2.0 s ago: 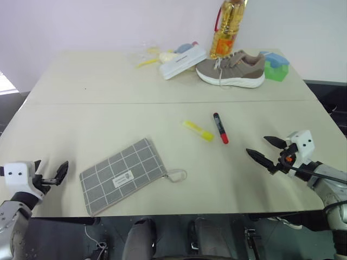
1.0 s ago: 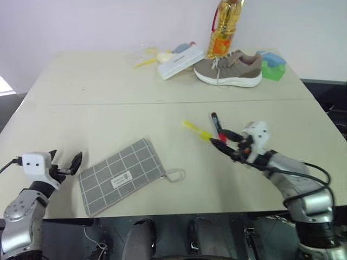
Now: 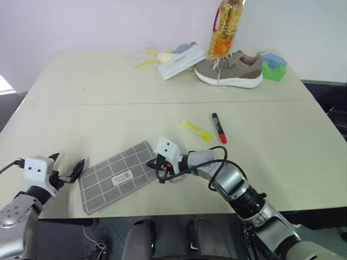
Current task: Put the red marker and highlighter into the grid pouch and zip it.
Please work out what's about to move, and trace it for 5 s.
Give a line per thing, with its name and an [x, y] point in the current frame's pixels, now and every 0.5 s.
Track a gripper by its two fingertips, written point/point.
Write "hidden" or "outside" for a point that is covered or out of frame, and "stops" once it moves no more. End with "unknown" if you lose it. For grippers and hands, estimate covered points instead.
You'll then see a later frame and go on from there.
grey grid pouch: [119, 177] [119, 180] [115, 180] [118, 167] [133, 146] [156, 133] [165, 128] [181, 106] [179, 103] [157, 107] [156, 109]
left gripper: [59, 153]/[85, 159] [76, 173]/[85, 199] [95, 183]/[93, 205] [110, 174]/[108, 179] [123, 154]/[123, 158] [145, 143]/[146, 146] [153, 138]/[155, 141] [169, 116]/[171, 120] [166, 113]/[169, 116] [143, 117]/[146, 120] [142, 120]/[145, 123]
right gripper: [146, 165]/[148, 162] [146, 165]/[148, 163] [143, 166]/[145, 164] [157, 152]/[158, 150] [180, 130]/[184, 127] [189, 125]/[197, 120] [195, 122]/[197, 120] [161, 132]/[163, 129] [162, 129]/[164, 126] [189, 138]/[201, 126] [196, 136]/[204, 128]

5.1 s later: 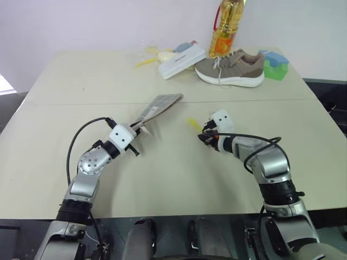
grey grid pouch: [156, 110] [160, 111] [164, 110] [166, 112] [168, 118] [175, 130] [173, 132] [160, 121] [157, 117] [161, 118] [165, 120]
yellow highlighter: [200, 129] [199, 114] [200, 109] [198, 114] [194, 124] [185, 136] [178, 129] [167, 121] [164, 117] [168, 118] [172, 119]
black marker with red cap: hidden [220, 128] [220, 128] [220, 128] [220, 128] [220, 128] hidden [220, 128] [215, 127] [208, 124] [200, 122]
left gripper: [142, 120]/[145, 123] [145, 122]/[147, 126] [149, 121]/[151, 125] [151, 124]/[153, 128] [153, 130]/[155, 133] [160, 139]/[160, 142] [157, 139]/[158, 142] [147, 129]/[148, 132] [145, 126]/[147, 129] [148, 127]/[150, 130] [150, 128]/[152, 131]
right gripper: [197, 135]/[204, 129] [201, 123]/[209, 116] [203, 119]/[210, 111] [202, 123]/[209, 115] [198, 132]/[203, 123] [187, 141]/[187, 132] [188, 147]/[188, 119] [203, 134]/[212, 116] [209, 134]/[217, 125] [207, 131]/[213, 123] [206, 128]/[209, 122]

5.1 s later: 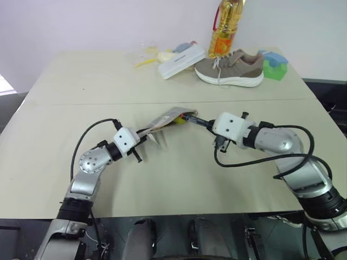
grey grid pouch: [166, 120] [171, 122] [175, 124] [179, 125] [181, 128] [184, 119] [187, 109] [182, 113] [177, 119] [177, 120] [177, 122]
yellow highlighter: [172, 119] hidden [179, 123] [184, 123] [184, 126] [189, 115] [193, 104] [189, 110] [185, 116] stops
black marker with red cap: [198, 121] [190, 127] [182, 131] [183, 130] [181, 134] [185, 122] [188, 111] [184, 115] [179, 120] stops
left gripper: [151, 128]/[152, 132] [154, 128]/[155, 132] [159, 130]/[160, 133] [165, 132]/[166, 135] [169, 134]/[170, 137] [168, 125]/[170, 129] [168, 116]/[170, 120] [165, 119]/[166, 123] [162, 124]/[163, 128] stops
right gripper: [206, 127]/[208, 121] [196, 131]/[197, 126] [183, 133]/[184, 127] [178, 131]/[182, 122] [172, 139]/[181, 116] [172, 134]/[180, 120] [171, 130]/[178, 124] [212, 110]/[214, 108] [222, 112]/[225, 108] [192, 129]/[202, 122] [192, 128]/[200, 123]

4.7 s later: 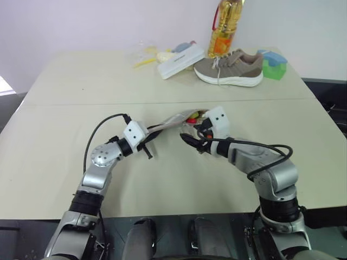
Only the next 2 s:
grey grid pouch: [177, 120] [177, 123] [174, 122] [168, 129] [166, 135]
left gripper: [163, 125]/[164, 128] [162, 126]/[163, 130] [160, 129]/[161, 133] [154, 135]/[156, 147] [144, 136]/[152, 158]
right gripper: [179, 134]/[193, 126] [201, 124]/[205, 121] [215, 116]/[217, 115] [213, 127]/[219, 122] [207, 146]/[220, 132]

